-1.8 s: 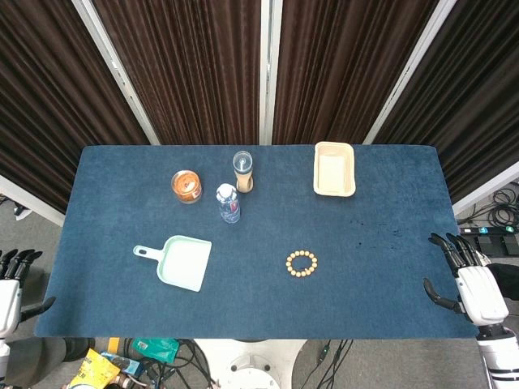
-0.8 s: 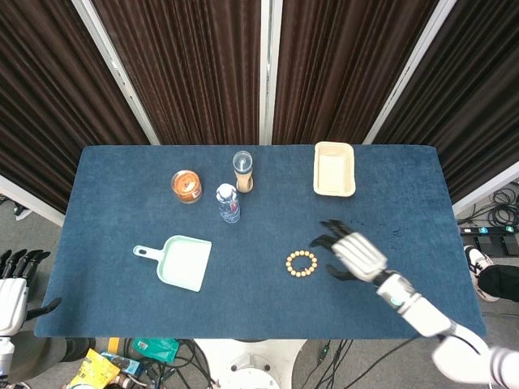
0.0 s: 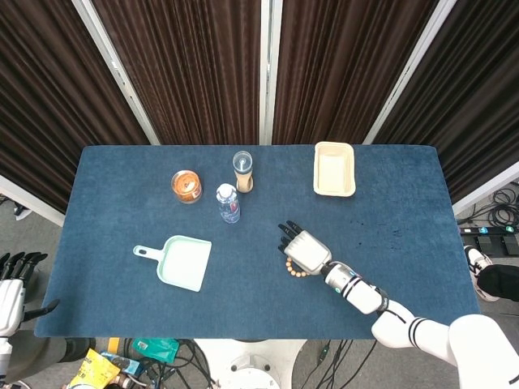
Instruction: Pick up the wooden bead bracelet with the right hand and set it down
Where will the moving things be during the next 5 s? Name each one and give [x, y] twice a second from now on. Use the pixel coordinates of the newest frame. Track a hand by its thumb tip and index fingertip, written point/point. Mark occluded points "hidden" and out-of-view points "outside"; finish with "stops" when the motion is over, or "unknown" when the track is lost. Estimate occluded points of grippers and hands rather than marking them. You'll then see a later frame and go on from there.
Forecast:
wooden bead bracelet: [302, 263] [302, 264] [309, 249] [329, 231] [338, 231] [342, 246] [357, 252] [355, 246] [341, 239] [335, 238] [335, 240]
left robot hand: [59, 300]/[48, 254] [58, 302]/[47, 256] [60, 301]/[49, 256] [64, 299]/[53, 254] [65, 300]/[56, 254] [67, 301]/[60, 253] [71, 300]/[67, 253] stops
right robot hand: [292, 263]/[279, 248] [293, 264]/[281, 251] [309, 247]/[302, 238] [335, 228]/[331, 220] [343, 225]/[340, 216] [346, 239]/[337, 232] [362, 243]/[349, 248] [364, 237]/[345, 244] [354, 229]/[328, 236] [345, 226]/[321, 231] [339, 228]/[320, 226]

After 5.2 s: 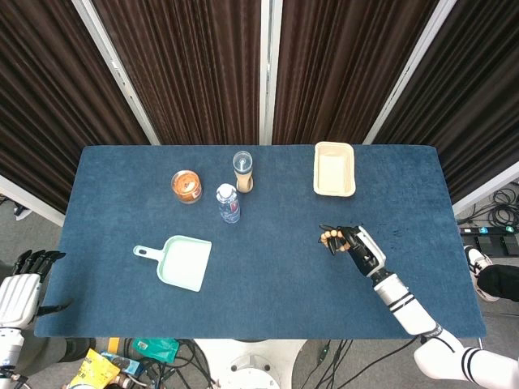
wooden bead bracelet: [336, 241] [337, 237] [337, 232] [338, 231] [341, 233] [345, 232] [341, 232] [338, 232] [339, 234] [341, 235] [346, 232]
right robot hand: [338, 229]/[320, 226] [340, 223]/[320, 222] [343, 218]/[325, 221] [349, 218]/[326, 220] [345, 224]/[329, 219] [350, 226]/[331, 218] [348, 225]/[329, 218] [352, 219]/[329, 217] [347, 221]/[330, 218] [348, 224]/[332, 218] [353, 221]/[336, 215]

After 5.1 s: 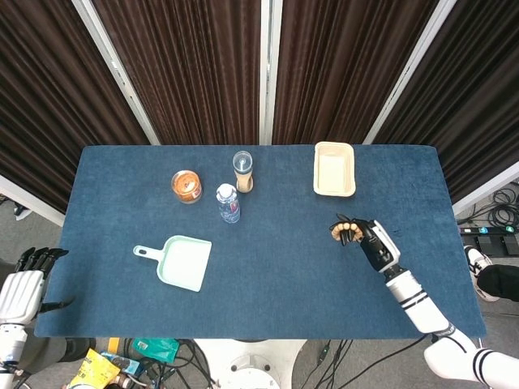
wooden bead bracelet: [347, 232] [346, 231] [347, 225] [348, 223] [351, 225] [352, 225] [351, 224] [351, 222] [354, 221] stops
right robot hand: [354, 220]/[337, 215] [357, 219]/[341, 214] [363, 214]/[344, 218] [376, 214]/[347, 216] [364, 221]/[345, 214] stops

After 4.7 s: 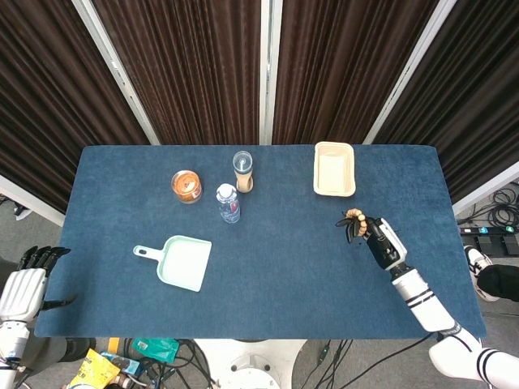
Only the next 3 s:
wooden bead bracelet: [356, 223] [357, 223] [354, 223] [354, 222] [349, 222] [316, 232] [277, 248]
right robot hand: [364, 219]/[343, 213] [365, 220]/[345, 212] [362, 224]/[345, 217] [363, 220]/[344, 218] [357, 222]/[343, 218] [337, 238]/[330, 216] [319, 251]/[314, 217]

